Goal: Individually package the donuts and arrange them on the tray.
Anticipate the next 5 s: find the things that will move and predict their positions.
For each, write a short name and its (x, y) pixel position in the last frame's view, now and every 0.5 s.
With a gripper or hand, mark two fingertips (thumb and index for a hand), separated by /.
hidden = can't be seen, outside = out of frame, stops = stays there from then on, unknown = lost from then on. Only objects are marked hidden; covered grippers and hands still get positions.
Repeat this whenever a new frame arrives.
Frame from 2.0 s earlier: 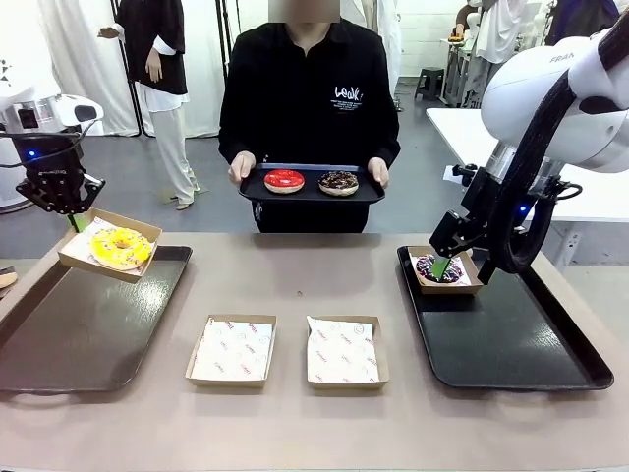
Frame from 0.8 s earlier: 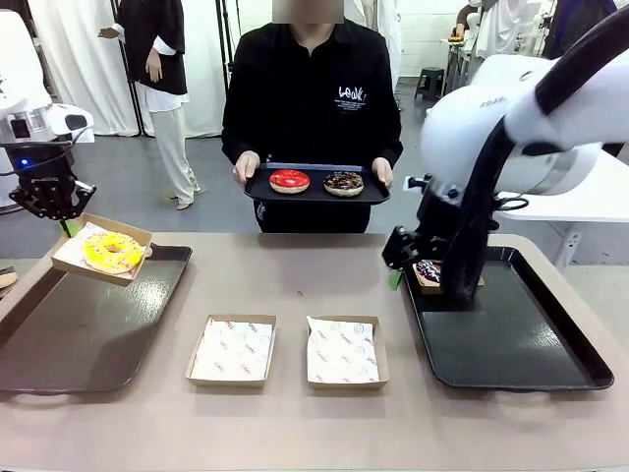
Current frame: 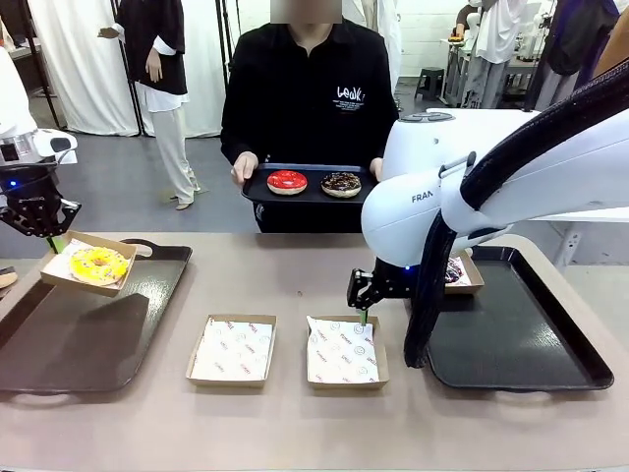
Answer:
yellow sprinkled donut: (98, 265) (98, 265) (102, 266) (109, 267) (115, 267) (120, 267) stops
paper-lined cardboard box: (88, 264) (88, 264) (92, 265) (99, 266) (106, 266) (111, 266) (110, 272) stops
paper-lined cardboard box: (346, 352) (346, 352) (346, 352) (346, 352) (346, 352) (346, 352) (341, 352) (334, 349) (332, 328) (342, 257) (332, 214)
robot's left gripper: (58, 252)/(58, 252) (59, 253)/(58, 253) (63, 254)/(62, 254) (72, 251)/(72, 251) (82, 254)/(81, 254) (93, 257)/(75, 257) (99, 252)/(72, 253) (106, 246)/(65, 246) (106, 238)/(64, 244) (51, 214)/(17, 240) outside
robot's right gripper: (417, 324)/(367, 322) (413, 326)/(362, 323) (402, 344)/(352, 339) (396, 355)/(346, 348) (396, 356)/(347, 348) (387, 358)/(356, 353) (379, 356)/(361, 353) (370, 355)/(369, 355) (371, 340)/(371, 340) (388, 251)/(388, 251) (370, 210)/(369, 210)

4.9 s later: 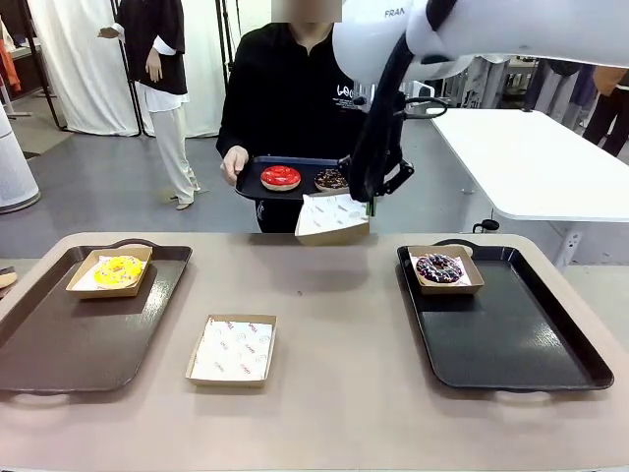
paper-lined cardboard box: (333, 217) (327, 203) (327, 203) (327, 203) (327, 203) (327, 204) (327, 205) (327, 205) (369, 220) (438, 246) (490, 274)
chocolate sprinkled donut: (334, 181) (329, 180) (327, 181) (316, 154) (311, 168) (320, 191) (324, 201) (324, 200) (364, 217) (430, 245) (481, 275)
red glazed donut: (280, 178) (275, 179) (273, 182) (275, 179) (277, 181) (280, 184) (276, 185) (264, 186) (263, 187) (272, 187) (280, 186)
small black serving tray: (308, 180) (302, 180) (301, 184) (302, 180) (305, 181) (307, 184) (303, 185) (291, 187) (290, 188) (299, 188) (308, 187)
hand on the left: (238, 172)/(234, 183) (298, 137)/(292, 150) (316, 177)/(335, 175) (314, 150)/(332, 154) (327, 150)/(325, 168) (323, 153)/(318, 172) (265, 166)/(261, 185) (223, 177)/(218, 188) (225, 179)/(218, 185) (233, 179)/(226, 185) (241, 178)/(235, 184)
hand on the right: (374, 176)/(378, 184) (370, 177)/(374, 185) (370, 178)/(374, 186) (371, 177)/(374, 185) (371, 176)/(375, 184) (372, 177)/(377, 185) (369, 178)/(374, 186) (357, 180)/(363, 187) (356, 181)/(362, 188) (365, 182)/(371, 188) (374, 182)/(380, 189)
robot's left gripper: outside outside outside outside outside outside outside outside outside (80, 216)/(32, 246) (158, 256)/(105, 267)
robot's right gripper: (374, 216)/(373, 216) (362, 198)/(361, 198) (362, 198)/(361, 198) (362, 198)/(361, 198) (362, 198)/(361, 198) (362, 198)/(362, 198) (362, 198)/(362, 198) (362, 198)/(361, 198) (399, 185)/(398, 185) (509, 208)/(508, 208) (531, 272)/(530, 272)

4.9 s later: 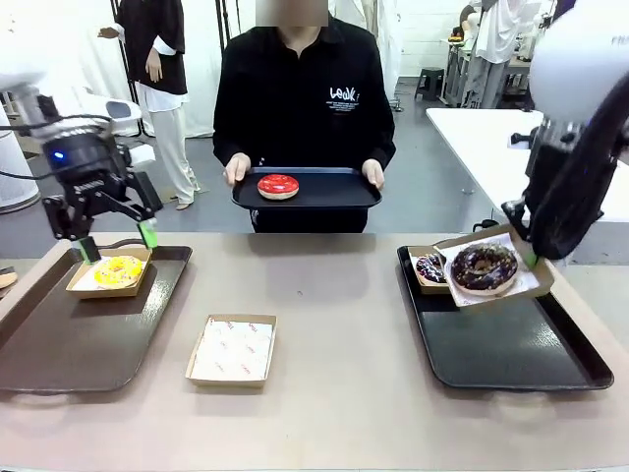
paper-lined cardboard box: (493, 267) (482, 296) (482, 307) (483, 309) (483, 309) (483, 309) (478, 319) (474, 328) (472, 332) (472, 334) (475, 338)
chocolate sprinkled donut: (484, 268) (472, 296) (473, 307) (474, 309) (474, 309) (474, 309) (471, 319) (468, 328) (464, 332) (464, 333) (467, 336)
robot's left gripper: (148, 250)/(95, 264) (178, 275)/(127, 277) (196, 301)/(145, 296) (215, 307)/(165, 307) (218, 326)/(168, 324) (217, 323)/(167, 322) (217, 327)/(168, 326) (221, 340)/(173, 339) (223, 347)/(176, 344) (216, 349)/(188, 348) (214, 350)/(193, 349)
robot's right gripper: (535, 260)/(534, 260) (518, 295)/(518, 295) (522, 310)/(521, 309) (521, 310)/(520, 309) (521, 309)/(520, 309) (521, 309)/(520, 309) (520, 314)/(520, 314) (514, 328)/(513, 328) (508, 332)/(507, 332) (526, 332)/(489, 328) (535, 330)/(484, 323)

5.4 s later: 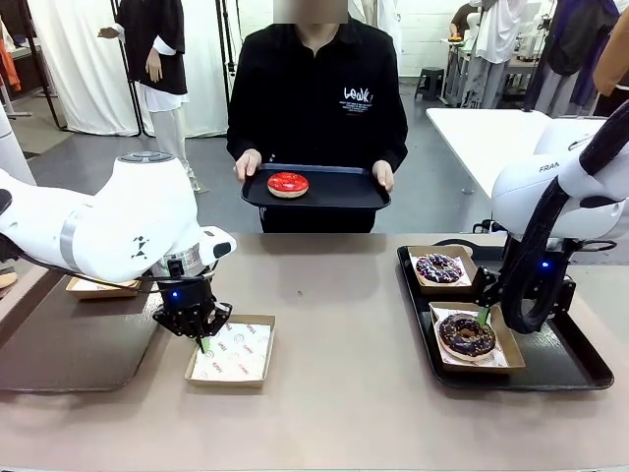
paper-lined cardboard box: (232, 351) (239, 320) (246, 288) (251, 264) (255, 242) (254, 239) (254, 239) (254, 241) (254, 241) (254, 241) (221, 231)
red glazed donut: (288, 185) (287, 184) (285, 183) (284, 182) (282, 182) (286, 167) (276, 204) (264, 231) (263, 237) (263, 237) (233, 228)
small black serving tray: (316, 186) (315, 185) (314, 184) (312, 183) (310, 183) (310, 182) (319, 183) (316, 184) (311, 184) (301, 187) (295, 189)
hand on the left: (250, 174)/(244, 181) (249, 172)/(243, 180) (249, 170)/(242, 180) (274, 173)/(267, 182) (305, 177)/(299, 184) (306, 163)/(298, 168) (305, 199)/(290, 206) (292, 213)/(282, 226) (251, 176)/(246, 187) (235, 170)/(232, 178) (228, 178)/(223, 184)
hand on the right: (381, 184)/(388, 191) (380, 183)/(387, 190) (380, 182)/(386, 189) (378, 181)/(385, 188) (376, 180)/(383, 187) (376, 180)/(383, 187) (383, 179)/(389, 186) (380, 179)/(386, 185) (375, 180)/(381, 186) (366, 183)/(373, 189) (361, 184)/(369, 191)
robot's left gripper: (205, 350)/(202, 350) (206, 346)/(205, 346) (215, 290)/(214, 290) (221, 249)/(221, 249) (225, 239)/(225, 239) (224, 236)/(224, 236) (225, 236)/(224, 236) (224, 236)/(224, 236) (224, 236)/(224, 236) (224, 236)/(224, 236) (197, 227)/(196, 227)
robot's right gripper: (536, 330)/(484, 323) (534, 320)/(483, 307) (615, 286)/(578, 244) outside outside outside stops

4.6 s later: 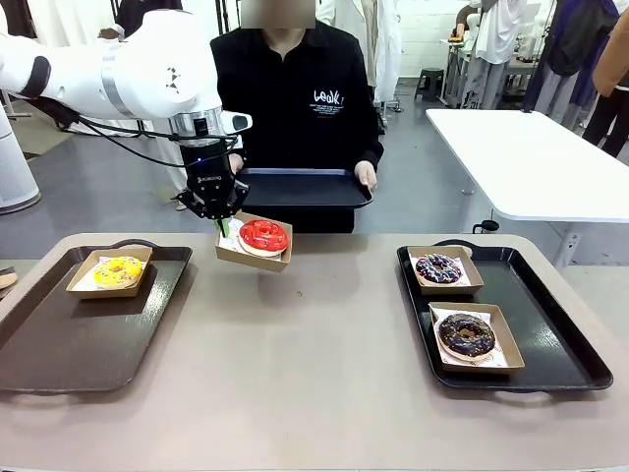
paper-lined cardboard box: (254, 241) (212, 229) (141, 265) (84, 295) (83, 300) (83, 303) (85, 320) (92, 329) (93, 332) (94, 336) (94, 338)
red glazed donut: (263, 237) (225, 226) (157, 263) (103, 294) (101, 299) (101, 301) (104, 315) (109, 325) (110, 327) stops
small black serving tray: (299, 188) (294, 189) (324, 181) (358, 172) (405, 159) (441, 149) (477, 148) (513, 152) (521, 160) (530, 168) (537, 175)
hand on the left: (234, 171)/(231, 179) (227, 180)/(221, 186) (259, 177)/(257, 186) (297, 172)/(298, 184) (359, 161)/(361, 172) (416, 155)/(417, 164) (479, 159)/(478, 167) (523, 166)/(523, 174) (532, 175)/(537, 184) (542, 184)/(550, 194) (549, 192)/(560, 202)
hand on the right: (364, 184)/(371, 190) (361, 184)/(369, 191) (375, 168)/(388, 174) (392, 153)/(410, 158) (418, 142)/(438, 145) (431, 132)/(450, 133) (444, 131)/(463, 129) (470, 134)/(484, 133) (480, 141)/(495, 139) (491, 148)/(506, 145) (499, 154)/(514, 150)
robot's left gripper: (224, 236)/(224, 236) (177, 225)/(176, 225) (87, 260)/(87, 260) (54, 292)/(53, 292) (54, 294)/(53, 294) (54, 294)/(53, 294) (55, 311)/(54, 311) (64, 323)/(64, 323) (89, 325)/(46, 324) (83, 323)/(50, 322) (86, 319)/(38, 318)

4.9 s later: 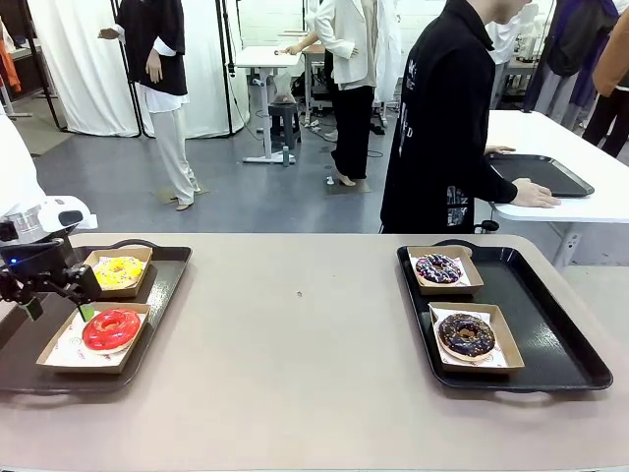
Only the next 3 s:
robot's left gripper: (87, 320)/(39, 319) (74, 277)/(34, 288) outside outside outside outside outside

